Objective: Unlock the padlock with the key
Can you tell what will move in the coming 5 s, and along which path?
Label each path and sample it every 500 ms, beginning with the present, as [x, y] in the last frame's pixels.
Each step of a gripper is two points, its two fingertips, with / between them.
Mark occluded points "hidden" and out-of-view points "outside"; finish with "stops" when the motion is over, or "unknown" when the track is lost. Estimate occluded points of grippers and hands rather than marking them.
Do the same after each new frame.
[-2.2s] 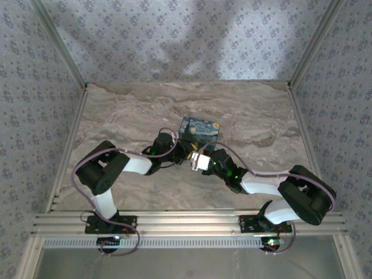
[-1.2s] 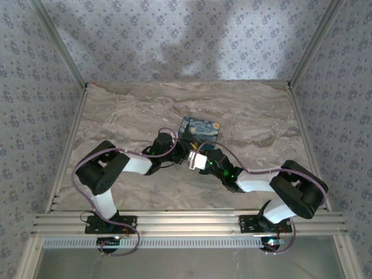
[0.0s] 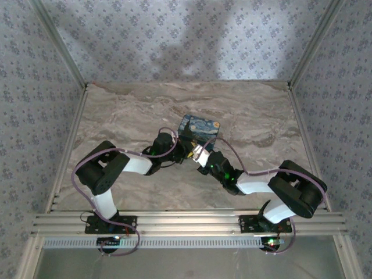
blue Starry Night tin box: [199, 133] [199, 133] [199, 134] [198, 134] [198, 134] [198, 134] [197, 135] [196, 134] [193, 135] [190, 136] [188, 136]
robot's left gripper: [195, 148]/[196, 148] [195, 148]/[196, 148] [193, 151]/[197, 146] [182, 149]/[188, 140] [166, 137]/[176, 129] [169, 126]/[182, 122] [175, 126]/[185, 123] [177, 128]/[184, 126] [172, 131]/[179, 128] [170, 134]/[176, 131] [166, 139]/[173, 136]

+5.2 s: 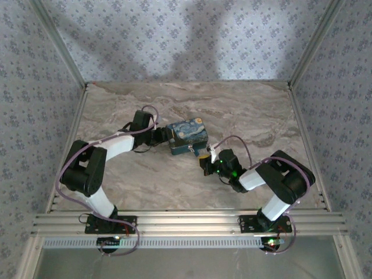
small blue padlock: [196, 152] [195, 154] [194, 155] [194, 155] [193, 155] [192, 156] [191, 156] [189, 156] [189, 155] [190, 155] [193, 154]
small silver key: [199, 158] [197, 159] [195, 160] [194, 160] [193, 161] [193, 161] [190, 161] [187, 160] [186, 160] [187, 159] [190, 158]
robot's right gripper: [199, 158]/[200, 158] [199, 160]/[202, 159] [199, 157]/[206, 154] [195, 152]/[203, 148] [191, 152]/[197, 150] [188, 152]/[193, 151] [188, 152]/[192, 151] [189, 152]/[192, 151] [191, 152]/[192, 151] [193, 151]/[193, 151] [196, 150]/[196, 150]

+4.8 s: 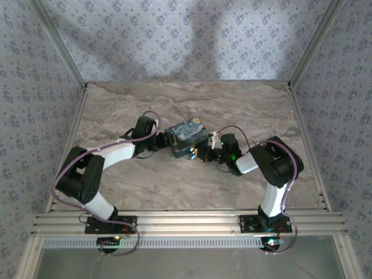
small blue padlock: [192, 154] [193, 153] [195, 152] [198, 153] [201, 154] [207, 157] [213, 172] [215, 179] stops
small silver key: [190, 159] [191, 157] [192, 156] [195, 158] [198, 159] [205, 162] [212, 178] [213, 184] [212, 184] [215, 184] [217, 184]
robot's left gripper: [167, 144]/[174, 141] [167, 144]/[174, 141] [167, 144]/[174, 141] [165, 146]/[175, 142] [159, 144]/[170, 138] [142, 139]/[158, 133] [133, 141]/[150, 135] [132, 142]/[149, 136] [132, 142]/[149, 136] [131, 142]/[149, 136] [129, 139]/[146, 132]
robot's right gripper: [195, 151]/[195, 151] [196, 150]/[197, 150] [197, 149]/[198, 149] [200, 149]/[201, 149] [204, 150]/[205, 150] [210, 153]/[210, 153] [216, 170]/[216, 170] [216, 176]/[216, 175] [214, 173]/[214, 173] [212, 173]/[215, 173] [215, 159]/[220, 159]

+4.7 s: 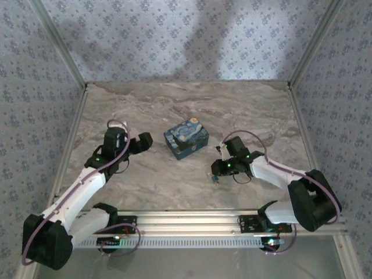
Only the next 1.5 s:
robot's left gripper: [131, 143]/[148, 137] [124, 131]/[142, 125] [99, 130]/[120, 121] [93, 139]/[114, 133]
robot's right gripper: [212, 170]/[216, 170] [221, 149]/[229, 148] [243, 133]/[264, 134] [254, 138]/[274, 142]

